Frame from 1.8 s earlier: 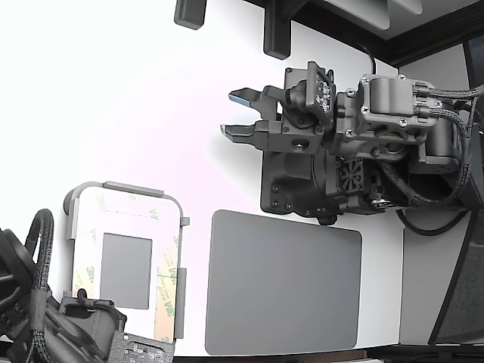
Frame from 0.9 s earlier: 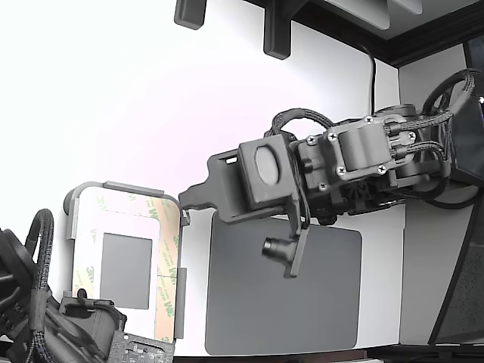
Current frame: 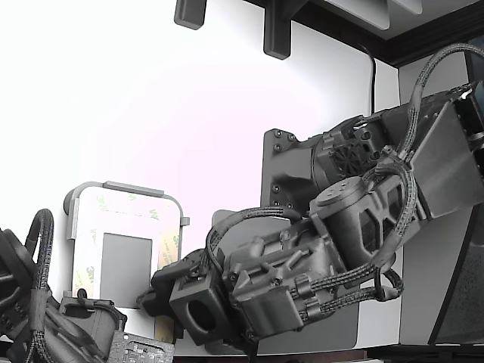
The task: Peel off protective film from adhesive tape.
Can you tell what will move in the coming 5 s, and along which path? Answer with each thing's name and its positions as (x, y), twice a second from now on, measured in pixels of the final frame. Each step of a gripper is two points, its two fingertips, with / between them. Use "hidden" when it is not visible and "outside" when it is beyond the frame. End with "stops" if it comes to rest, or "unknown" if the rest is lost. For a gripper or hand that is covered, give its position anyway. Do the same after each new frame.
right gripper: (141, 295)/(137, 302) (139, 307)/(135, 314) (138, 317)/(134, 324) (139, 318)/(135, 326) stops

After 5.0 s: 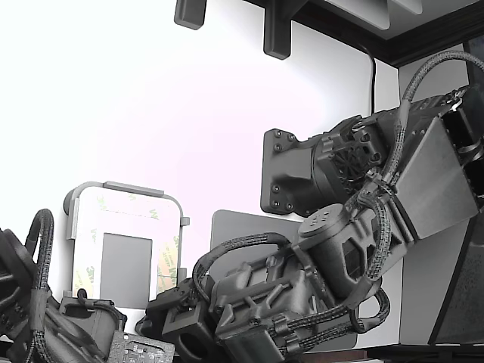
right gripper: (138, 322)/(135, 329) (141, 325)/(138, 331) (142, 325)/(139, 331) (144, 325)/(141, 331) (147, 326)/(144, 332) (147, 324)/(144, 330) (146, 322)/(143, 328) (146, 319)/(143, 325) (144, 316)/(141, 321) (144, 308)/(141, 313) (185, 269)/(181, 281)

